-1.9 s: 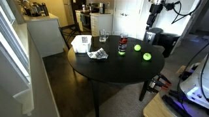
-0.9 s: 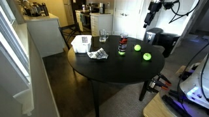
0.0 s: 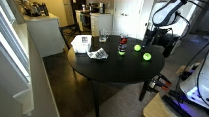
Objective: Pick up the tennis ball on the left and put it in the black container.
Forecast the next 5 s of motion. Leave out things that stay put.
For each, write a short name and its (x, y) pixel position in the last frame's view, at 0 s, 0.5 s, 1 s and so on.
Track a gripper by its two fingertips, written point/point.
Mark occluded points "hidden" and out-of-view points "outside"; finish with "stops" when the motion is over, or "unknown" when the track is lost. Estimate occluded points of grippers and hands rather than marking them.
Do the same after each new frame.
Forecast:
yellow-green tennis ball: (147, 57) (147, 57) (147, 57) (147, 57) (147, 57) (146, 56) (146, 56) (145, 54) (142, 44) (138, 34) (135, 32)
gripper: (147, 46)/(143, 49) (149, 51)/(145, 54) (154, 53)/(150, 56) (154, 53)/(150, 56) (153, 53)/(149, 56) (151, 53)/(147, 56) (149, 55)/(146, 59) (148, 55)/(145, 58) (145, 44)/(142, 47) (140, 35)/(137, 38) (133, 29)/(130, 32)

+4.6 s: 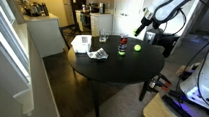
yellow-green tennis ball: (137, 32) (134, 32) (132, 31) (130, 30) (127, 29) (125, 30) (125, 33) (125, 34) (125, 37) (124, 41) (123, 46)
gripper: (138, 33)/(136, 36) (131, 29)/(128, 32) (130, 32)/(127, 34) (131, 32)/(128, 34) (129, 30)/(126, 32) (126, 32)/(123, 34) (127, 34)/(123, 36) (127, 34)/(123, 36) (126, 32)/(122, 33) (126, 26)/(121, 28) (127, 29)/(123, 30)

